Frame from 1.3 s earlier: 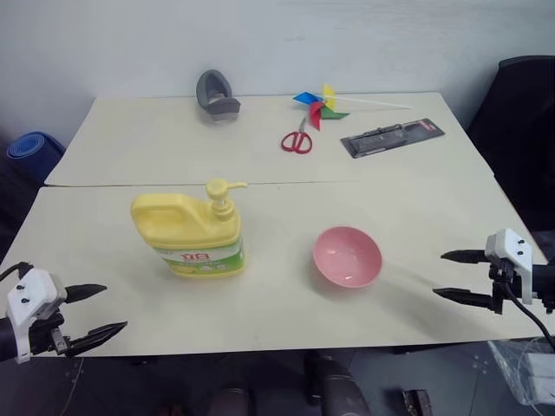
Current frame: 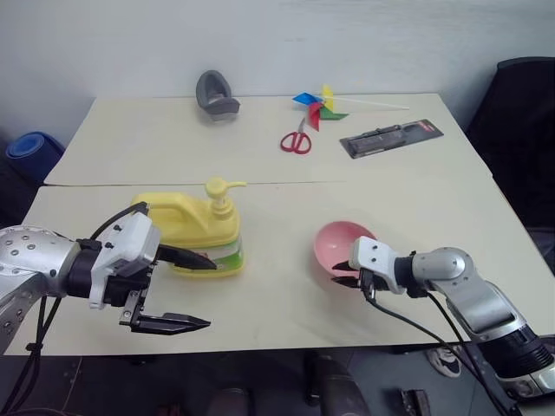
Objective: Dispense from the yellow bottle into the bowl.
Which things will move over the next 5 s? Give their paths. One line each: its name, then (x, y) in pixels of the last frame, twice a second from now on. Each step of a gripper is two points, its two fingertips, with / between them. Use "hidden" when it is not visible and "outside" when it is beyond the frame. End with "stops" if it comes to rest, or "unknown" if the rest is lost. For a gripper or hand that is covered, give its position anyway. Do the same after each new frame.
pink bowl: (346, 250) (343, 252) (333, 235) (306, 197) (275, 173) (256, 168) (244, 166) (245, 167) (251, 172) stops
left gripper: (217, 267)/(211, 323) (221, 258)/(217, 312) (217, 217)/(216, 273) (185, 165)/(188, 205) (191, 159)/(194, 172) (213, 177)/(213, 180) (209, 174)/(209, 179) (208, 178)/(208, 181) (211, 181)/(211, 185) (207, 182)/(207, 185) (204, 177)/(204, 181)
right gripper: (332, 268)/(330, 279) (336, 277)/(335, 286) (331, 258)/(329, 266) (313, 220)/(310, 228) (289, 197)/(288, 206) (271, 192)/(272, 201) (265, 193)/(265, 203) (265, 195)/(267, 205) (271, 199)/(273, 208) (272, 203)/(274, 211) (271, 205)/(273, 214)

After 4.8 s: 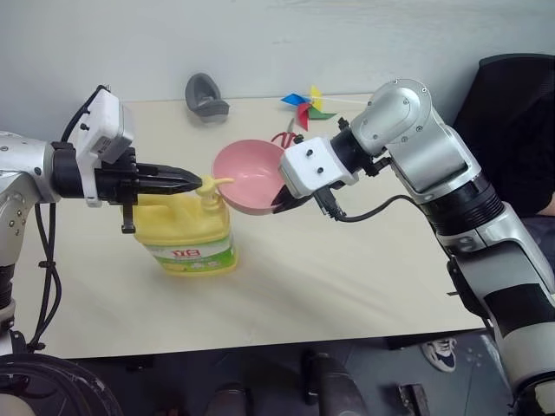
pink bowl: (250, 177) (251, 176) (254, 177) (257, 179) (255, 180) (255, 180) (255, 181) (255, 182) (257, 184) (292, 203) (345, 223)
left gripper: (202, 180)/(202, 184) (206, 172)/(206, 176) (212, 149)/(212, 153) (218, 132)/(218, 136) (228, 145)/(228, 149) (229, 168)/(229, 172) (229, 173)/(229, 176) (227, 169)/(228, 173) (224, 146)/(226, 153) (184, 125)/(190, 159) (152, 162)/(155, 224)
right gripper: (271, 205)/(272, 213) (272, 205)/(274, 214) (274, 206)/(276, 215) (276, 208)/(278, 216) (275, 209)/(277, 217) (275, 209)/(277, 217) (275, 209)/(276, 218) (274, 210)/(276, 219) (276, 212)/(278, 220) (306, 228)/(306, 236) (349, 247)/(348, 253)

